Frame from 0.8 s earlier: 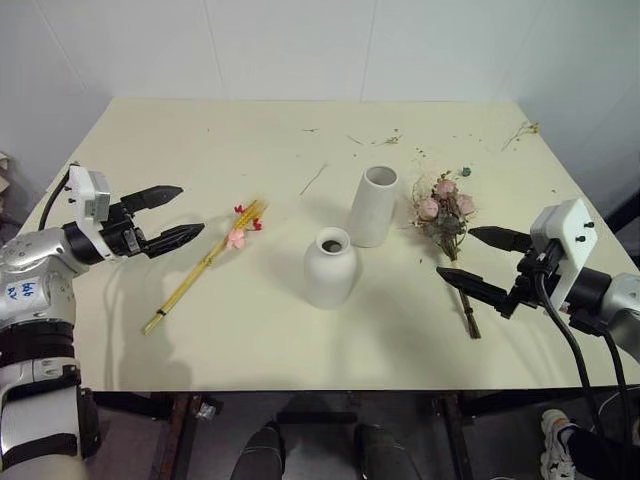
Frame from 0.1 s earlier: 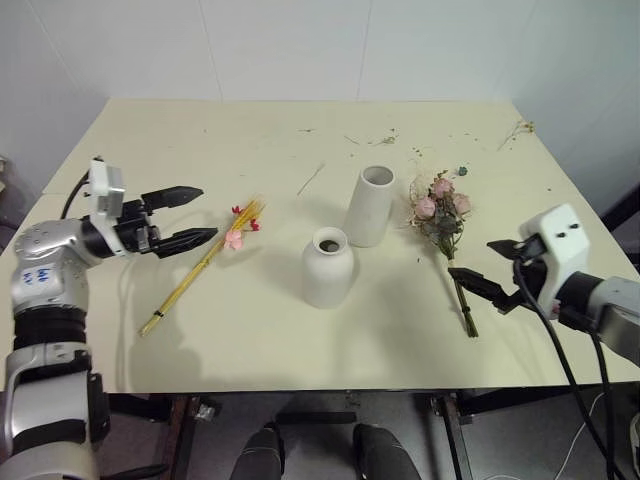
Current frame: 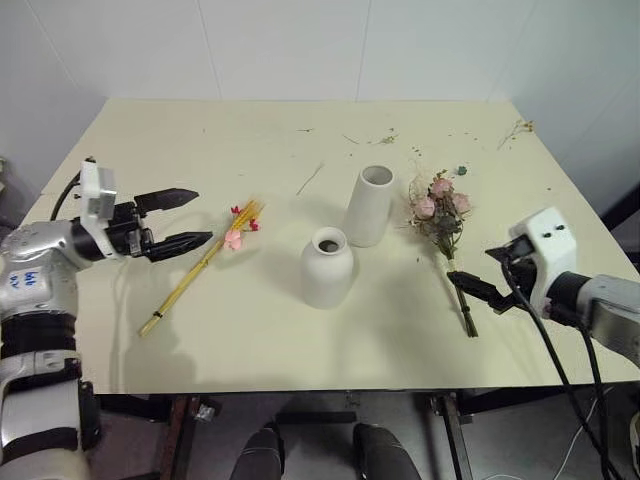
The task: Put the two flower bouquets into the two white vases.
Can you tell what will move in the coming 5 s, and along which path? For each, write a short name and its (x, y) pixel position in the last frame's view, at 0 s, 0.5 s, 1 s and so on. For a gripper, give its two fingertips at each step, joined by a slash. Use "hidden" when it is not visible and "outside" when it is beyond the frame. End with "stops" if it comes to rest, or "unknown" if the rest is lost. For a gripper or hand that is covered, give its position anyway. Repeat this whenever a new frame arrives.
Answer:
pink rose bouquet: (447, 230) (446, 229) (445, 228) (433, 178) (414, 74) (398, 24) (381, 59) (350, 93) (343, 112) (346, 114) (350, 116)
yellow wheat bouquet with red and pink flowers: (210, 257) (210, 257) (210, 257) (208, 257) (204, 258) stops
left gripper: (199, 193)/(213, 233) (185, 173)/(201, 215) (172, 154)/(189, 198) (172, 148)/(190, 193) (180, 149)/(196, 194) (182, 149)/(199, 194) (178, 149)/(197, 192) (178, 148)/(197, 190) (176, 151)/(205, 183) (181, 212)/(212, 235) (179, 250)/(210, 271)
right gripper: (484, 251)/(446, 274) (472, 255)/(446, 271) (460, 259)/(445, 268) (442, 211)/(433, 215) (411, 106)/(401, 108) (384, 65)/(374, 65) (375, 106)/(355, 109) (387, 123)/(349, 143) (406, 169)/(380, 206) (412, 205)/(395, 247) (414, 216)/(398, 257)

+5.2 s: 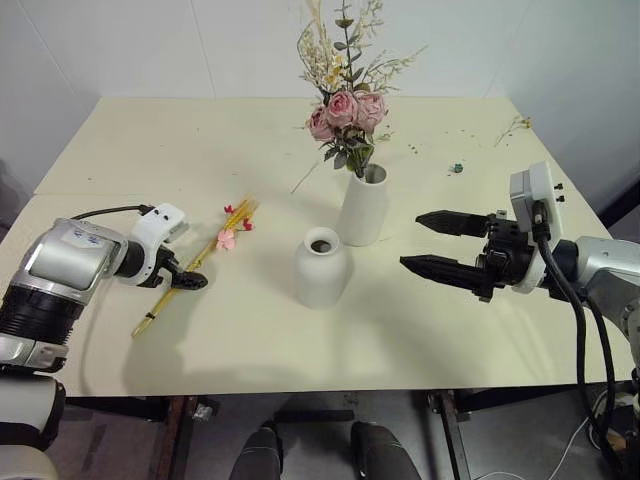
pink rose bouquet: (351, 117) (351, 117) (355, 115) (355, 115) (355, 115) (356, 115) (359, 117) (360, 117) (364, 118) stops
yellow wheat bouquet with red and pink flowers: (201, 257) (201, 257) (206, 252) (223, 95) (240, 54) (276, 41) (317, 84) (336, 116) (350, 146) (366, 173) (368, 176)
left gripper: (177, 262)/(208, 282) (174, 269)/(196, 286) (185, 271)/(190, 275) (206, 160)/(211, 163) (248, 109)/(253, 112) (296, 95)/(302, 97) (328, 148)/(334, 151) (336, 183)/(342, 187) (332, 194)/(342, 208) (297, 171)/(311, 209) (209, 189)/(221, 231)
right gripper: (415, 219)/(399, 259) (417, 220)/(399, 259) (419, 221)/(401, 261) (421, 220)/(402, 260) (424, 221)/(405, 261) (430, 224)/(412, 265) (443, 241)/(425, 282) (462, 236)/(442, 280) (484, 231)/(467, 278) (501, 219)/(483, 266) (513, 215)/(495, 258)

